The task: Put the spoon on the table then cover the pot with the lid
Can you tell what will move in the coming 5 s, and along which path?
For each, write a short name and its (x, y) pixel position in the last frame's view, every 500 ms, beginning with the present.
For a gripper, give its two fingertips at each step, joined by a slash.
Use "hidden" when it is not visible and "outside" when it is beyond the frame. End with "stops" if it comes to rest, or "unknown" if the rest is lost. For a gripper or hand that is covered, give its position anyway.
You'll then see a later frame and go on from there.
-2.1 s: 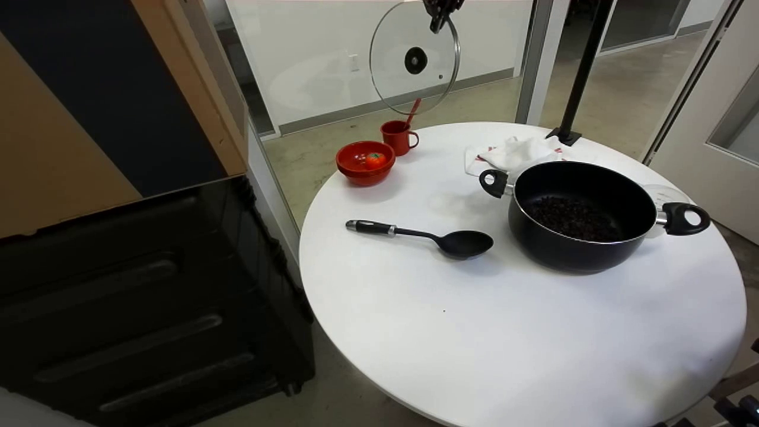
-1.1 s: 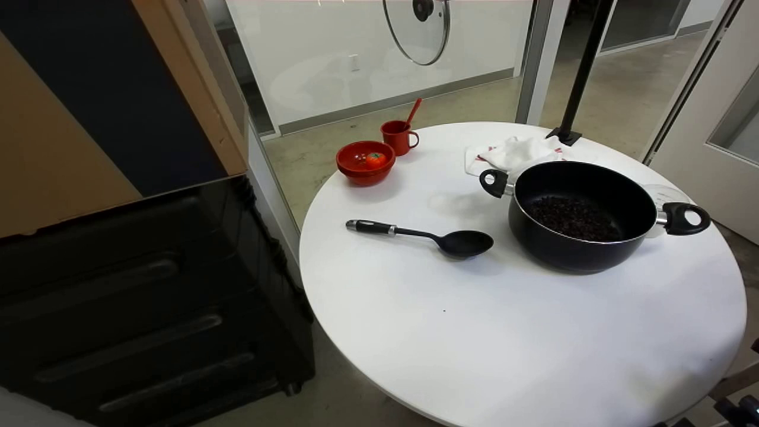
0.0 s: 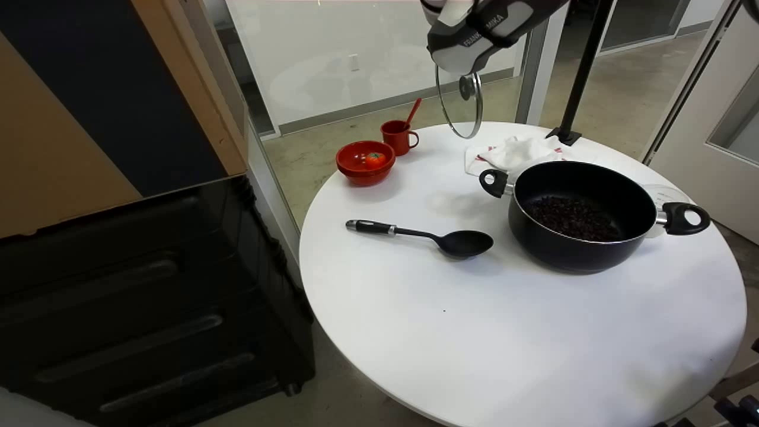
gripper: (458, 47)/(454, 51) (459, 50)/(456, 53) (448, 31)/(445, 36) (418, 51)/(417, 56) (409, 55)/(408, 60) (411, 87)/(410, 91) (407, 104)/(407, 109) (418, 102)/(418, 107) (457, 78)/(455, 83) (495, 72)/(493, 77) (496, 98)/(494, 102)

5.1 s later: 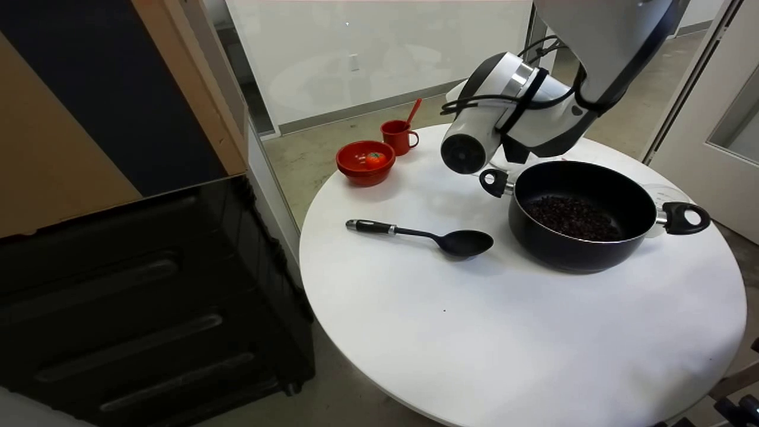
glass pot lid with black knob: hidden (512, 131) (515, 134) (512, 144) (509, 156) (508, 164) stops
gripper: (494, 101)/(493, 105) (489, 111)/(487, 115) (486, 120)/(484, 124) (485, 125)/(483, 131) (492, 147)/(480, 170) (493, 148)/(474, 176) (486, 119)/(459, 141) (491, 102)/(459, 114) (519, 113)/(486, 122) (530, 136)/(497, 146) (528, 151)/(503, 159)

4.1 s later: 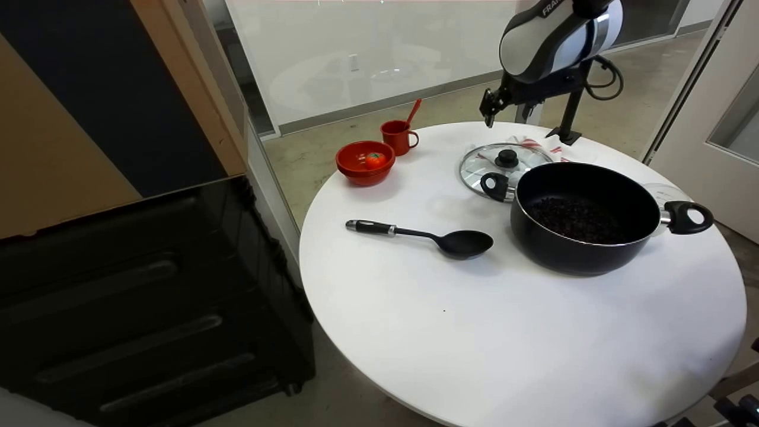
glass pot lid with black knob: (508, 170) (508, 168) (508, 167) (505, 164) (470, 126) (435, 89) (422, 73) (414, 35) (426, 53) (444, 82) (460, 95)
gripper: (524, 117)/(491, 126) (531, 143)/(498, 153) (523, 151)/(503, 158) (516, 147)/(499, 153) (478, 110)/(462, 117) (444, 70)/(428, 79) (426, 47)/(414, 61) (420, 10)/(407, 26) (422, 22)/(410, 37) (451, 62)/(439, 74) (469, 72)/(456, 83)

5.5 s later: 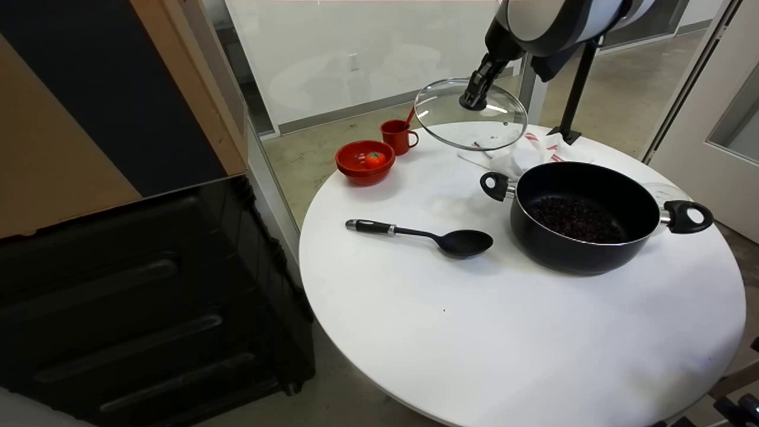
glass pot lid with black knob: (471, 114) (525, 144) (564, 164) (581, 170) (598, 177) (599, 184) (590, 191) (585, 194) (582, 194) (590, 201) (595, 205)
gripper: (481, 92)/(470, 104) (523, 122)/(514, 135) (586, 135)/(576, 151) (626, 141)/(615, 157) (624, 145)/(612, 161) (601, 160)/(590, 175) (596, 166)/(585, 181) (589, 168)/(579, 182) (588, 168)/(577, 182) (596, 175)/(585, 189) (613, 171)/(599, 188)

